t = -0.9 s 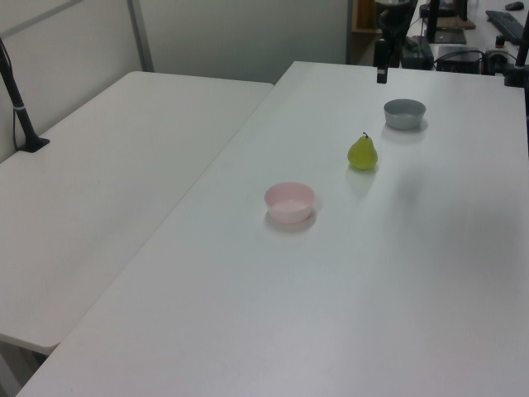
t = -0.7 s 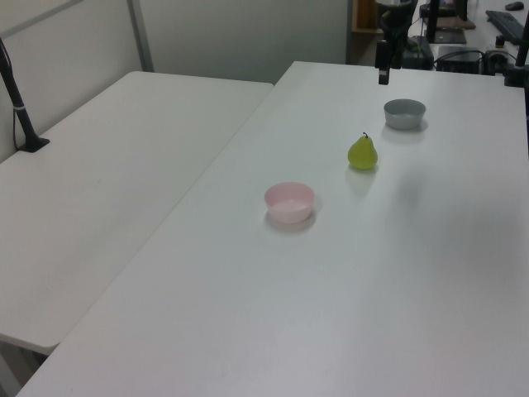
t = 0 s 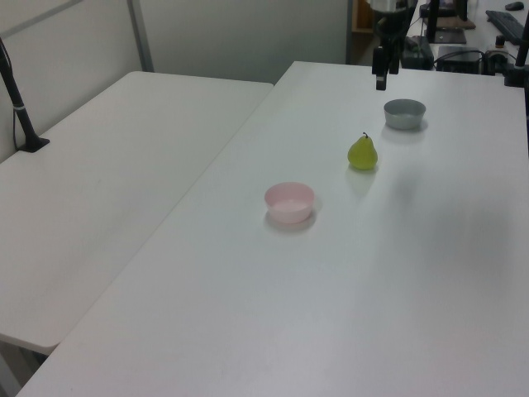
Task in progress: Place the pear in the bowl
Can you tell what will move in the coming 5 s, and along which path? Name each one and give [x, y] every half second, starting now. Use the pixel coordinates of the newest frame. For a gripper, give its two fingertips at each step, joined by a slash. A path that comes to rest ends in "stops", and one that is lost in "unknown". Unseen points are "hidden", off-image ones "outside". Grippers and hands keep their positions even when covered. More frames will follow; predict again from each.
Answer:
green pear: [363, 154] [363, 154] [363, 154] [364, 151] [362, 143] [349, 132] [313, 149] [293, 173] [287, 190] [284, 196] [284, 196]
gripper: [394, 74]/[382, 89] [382, 104]/[372, 120] [364, 136]/[356, 154] [365, 140]/[360, 159] [364, 140]/[360, 156] [356, 117]/[349, 132] [316, 141]/[303, 155] [298, 162]/[283, 176] [296, 179]/[282, 194] [298, 174]/[279, 194] [317, 123]/[298, 140]

